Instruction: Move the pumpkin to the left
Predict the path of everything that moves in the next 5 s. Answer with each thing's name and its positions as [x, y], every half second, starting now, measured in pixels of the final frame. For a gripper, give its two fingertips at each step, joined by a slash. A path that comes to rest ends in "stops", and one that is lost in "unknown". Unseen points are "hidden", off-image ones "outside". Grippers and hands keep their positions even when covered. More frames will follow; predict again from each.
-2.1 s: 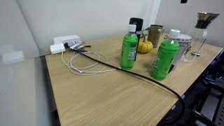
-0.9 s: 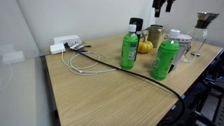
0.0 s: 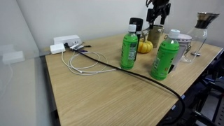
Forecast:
small yellow pumpkin: [145, 46] [145, 46] [145, 46] [145, 46] [145, 46] [145, 46] [144, 46] [144, 46] [145, 45] [148, 39] [147, 25]
gripper: [161, 24]/[151, 29] [160, 26]/[150, 30] [154, 32]/[144, 36] [150, 36]/[141, 39] [148, 36]/[139, 39] [148, 38]/[138, 40] [146, 40]/[139, 41] [144, 41]/[142, 41] [144, 41]/[142, 41] [147, 33]/[145, 34] [148, 20]/[146, 20]

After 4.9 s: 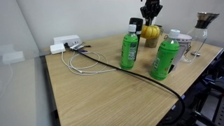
small yellow pumpkin: [150, 31] [139, 8] [119, 1] [103, 5] [105, 14] [104, 18] [85, 30] [77, 44] [77, 51] [81, 56] [83, 58]
gripper: [149, 25]/[147, 25] [141, 1]/[139, 1] outside outside [108, 9]/[105, 9] [107, 10]/[105, 10] [86, 23]/[84, 23] [77, 36]/[75, 37] [77, 44]/[75, 45] [77, 41]/[73, 45] [75, 27]/[66, 34]

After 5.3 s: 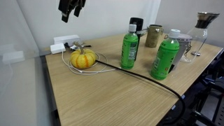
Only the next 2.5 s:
gripper: [74, 15]/[64, 21] outside/[73, 0] outside outside stops

